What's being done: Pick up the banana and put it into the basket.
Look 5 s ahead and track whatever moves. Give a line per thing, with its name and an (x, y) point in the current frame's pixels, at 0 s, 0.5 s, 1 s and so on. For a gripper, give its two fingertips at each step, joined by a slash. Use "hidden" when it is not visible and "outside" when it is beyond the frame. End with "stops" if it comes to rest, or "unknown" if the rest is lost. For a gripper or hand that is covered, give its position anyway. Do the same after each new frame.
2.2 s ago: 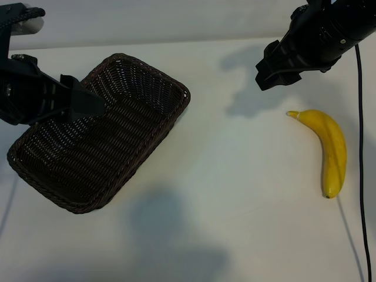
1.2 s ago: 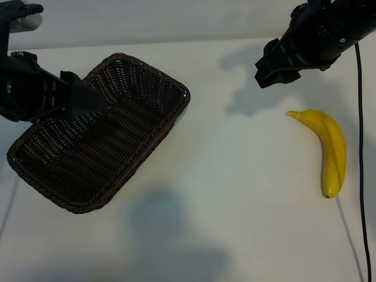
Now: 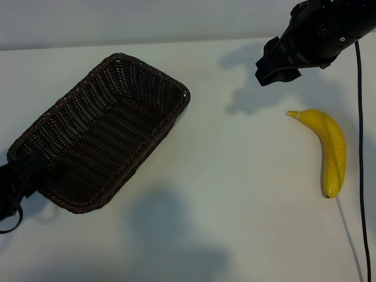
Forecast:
dark brown wicker basket: (99, 133) (99, 133) (100, 134) (111, 133) (123, 131) (151, 131) (181, 132) (185, 134) stops
robot's left gripper: (13, 206)/(40, 183) (18, 191)/(43, 168) (43, 192)/(55, 181) (54, 180)/(60, 175) (51, 162)/(58, 157) (90, 125)/(97, 123) (113, 136)/(119, 134) (111, 140)/(134, 131) (88, 118)/(113, 110) (48, 118)/(77, 111) (35, 125)/(66, 122)
robot's right gripper: (261, 78)/(286, 65) (262, 78)/(286, 66) (262, 79)/(287, 66) (262, 79)/(287, 66) (262, 79)/(287, 66) (262, 79)/(287, 66) (262, 78)/(287, 65) (262, 78)/(287, 65) (262, 78)/(287, 65) (262, 78)/(287, 65) (290, 74)/(317, 61)

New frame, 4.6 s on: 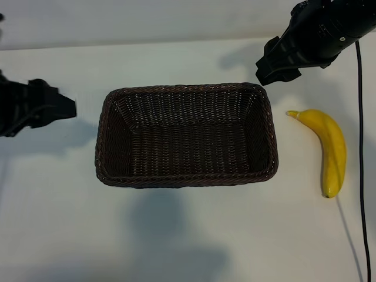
yellow banana: (327, 146) (327, 146) (327, 146) (327, 146) (327, 146) (327, 146) (327, 146) (330, 148) (336, 124) (316, 109) (275, 111)
robot's left gripper: (44, 116)/(74, 110) (36, 129)/(67, 126) (39, 127)/(69, 124) (48, 117)/(77, 114) (47, 113)/(76, 111) stops
robot's right gripper: (262, 78)/(287, 65) (298, 74)/(326, 60) (351, 68)/outside (339, 99)/(367, 94) (335, 118)/(360, 110) (322, 115)/(347, 103) (324, 138)/(348, 127) (322, 150)/(343, 141) (328, 143)/(346, 137) (333, 75)/(353, 70) (265, 87)/(283, 80)

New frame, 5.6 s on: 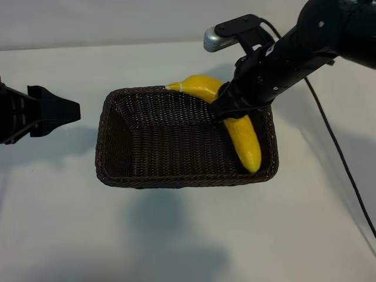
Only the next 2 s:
yellow banana: (226, 115) (212, 125) (199, 136) stops
robot's right gripper: (216, 115)/(231, 106) (206, 112)/(222, 104) (198, 114)/(224, 102) (240, 97)/(268, 82) (254, 88)/(282, 72)

